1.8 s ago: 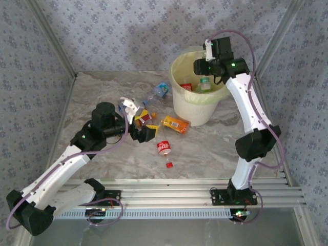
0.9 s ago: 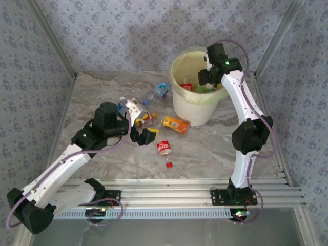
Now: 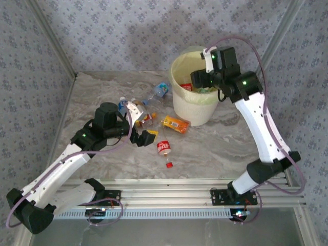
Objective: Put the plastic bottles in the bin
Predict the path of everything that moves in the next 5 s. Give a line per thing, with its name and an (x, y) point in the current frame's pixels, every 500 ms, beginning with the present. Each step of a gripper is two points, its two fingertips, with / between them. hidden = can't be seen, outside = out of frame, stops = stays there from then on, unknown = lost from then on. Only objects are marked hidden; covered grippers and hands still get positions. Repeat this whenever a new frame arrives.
Coca-Cola bottle with red cap: (163, 145) (163, 145) (163, 145) (163, 145) (163, 145) (163, 145) (163, 145) (165, 141) (172, 131) (184, 103) (192, 85)
robot's left gripper: (146, 118)/(157, 132) (146, 118)/(157, 133) (146, 118)/(157, 133) (146, 118)/(156, 134) (146, 119)/(156, 135) (146, 119)/(156, 135) (146, 119)/(157, 135) (146, 119)/(157, 134) (146, 115)/(156, 131) (147, 114)/(158, 127) (142, 111)/(155, 123)
robot's right gripper: (196, 71)/(214, 68) (187, 95)/(203, 91) (173, 114)/(189, 111) (160, 131)/(177, 129) (154, 136)/(171, 135) (152, 137)/(168, 136) (154, 137)/(166, 136) (155, 133)/(166, 132) (162, 121)/(173, 119) (176, 92)/(187, 91) (190, 57)/(202, 57)

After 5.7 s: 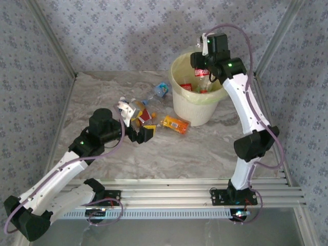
Coca-Cola bottle with red cap: (201, 66) (199, 76) (197, 82) stops
blue-label water bottle with white cap: (122, 109) (122, 109) (122, 109) hidden hidden hidden (122, 109) (122, 109) (125, 109) (139, 110) (153, 111)
robot's left gripper: (142, 113)/(155, 126) (144, 114)/(156, 126) (143, 115)/(156, 127) (143, 114)/(156, 127) (139, 110)/(154, 120) (131, 108)/(149, 112) (116, 113)/(133, 113) (116, 115)/(130, 114) (119, 117)/(129, 115) (116, 110)/(126, 107) (143, 118)/(151, 118)
robot's right gripper: (196, 54)/(207, 54) (194, 68)/(204, 67) (191, 72)/(206, 72) (199, 68)/(216, 68) (202, 102)/(218, 101) (197, 126)/(211, 124) (198, 131)/(211, 130) (198, 131)/(211, 130) (198, 131)/(211, 130) (196, 125)/(208, 127) (181, 107)/(191, 111)

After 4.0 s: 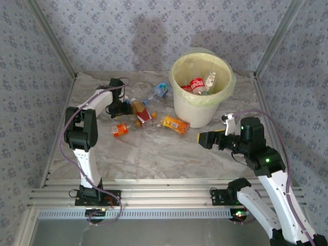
blue-label water bottle with white cap: (125, 109) (139, 110) (153, 111) (164, 111) (171, 112) (180, 108) (201, 85) (212, 69) (213, 74) (212, 81) (213, 82)
robot's left gripper: (119, 117)/(129, 115) (116, 110)/(126, 107) (143, 118)/(152, 118) (160, 125)/(166, 126) (164, 125)/(171, 127) (162, 119)/(172, 128) (160, 114)/(169, 129) (157, 114)/(167, 130) (156, 115)/(167, 130) (153, 114)/(165, 129) (149, 112)/(162, 124)
robot's right gripper: (198, 131)/(211, 130) (196, 125)/(208, 127) (180, 107)/(190, 111) (162, 103)/(173, 105) (163, 103)/(170, 104) (173, 94)/(182, 95) (199, 65)/(210, 65) (206, 51)/(219, 52) (205, 65)/(217, 64) (204, 69)/(218, 68) (205, 66)/(222, 65)

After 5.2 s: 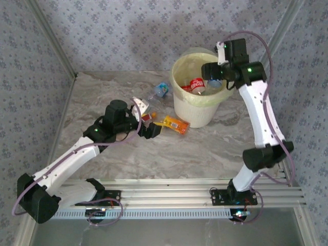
tea bottle with red and gold label: (142, 113) (142, 113) (142, 113) (142, 113) (142, 112) (140, 109) (145, 108) (155, 108) (164, 108) stops
robot's left gripper: (149, 112)/(162, 124) (146, 114)/(160, 122) (134, 108)/(150, 107) (132, 112)/(147, 108) (133, 116)/(148, 112) (136, 115)/(146, 111) (143, 101)/(152, 101) (160, 108)/(168, 114) (161, 106)/(168, 113) stops
robot's right gripper: (207, 67)/(225, 66) (194, 99)/(211, 97) (180, 124)/(196, 121) (185, 123)/(201, 124) (184, 123)/(200, 125) (180, 126)/(196, 126) (176, 119)/(190, 121) (170, 97)/(184, 98) (165, 96)/(179, 97) (161, 96)/(173, 97) (162, 95)/(171, 96)

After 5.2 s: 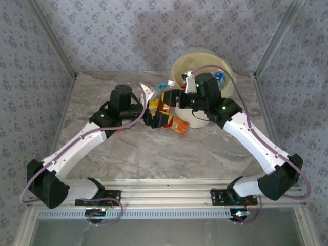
tea bottle with red and gold label: (167, 106) (191, 79) (200, 61) (196, 69) (190, 76) (186, 78) stops
robot's left gripper: (161, 104)/(172, 115) (157, 100)/(167, 113) (155, 99)/(165, 112) (155, 100)/(165, 113) (156, 101)/(166, 113) (156, 101)/(166, 113) (152, 103)/(163, 115) (133, 111)/(148, 123) (113, 117)/(129, 126) (110, 122)/(125, 131) (112, 126)/(126, 132)
robot's right gripper: (163, 92)/(172, 93) (192, 64)/(202, 66) (204, 42)/(215, 46) (194, 54)/(204, 55) (181, 64)/(193, 62) (184, 66)/(201, 63) (183, 69)/(195, 68) (184, 82)/(196, 81) (169, 110)/(184, 104) (166, 129)/(180, 122) (169, 132)/(183, 126)

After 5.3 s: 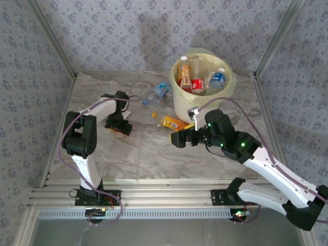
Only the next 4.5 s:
wide orange-label bottle with orange cap: (122, 125) (136, 112) (161, 110) (173, 112) (174, 114) (192, 97) (211, 75) (209, 66) (208, 59) (210, 57)
robot's left gripper: (113, 130)/(125, 135) (124, 126)/(133, 128) (159, 118)/(164, 122) (172, 121)/(173, 127) (172, 123)/(173, 128) (168, 116)/(171, 129) (160, 110)/(167, 125) stops
robot's right gripper: (170, 131)/(184, 126) (171, 132)/(185, 128) (169, 116)/(183, 117) (167, 106)/(178, 106) (168, 107)/(175, 107) (177, 99)/(185, 98) (206, 68)/(217, 69) (205, 59)/(216, 60) (204, 53)/(215, 55) (207, 53)/(217, 53)

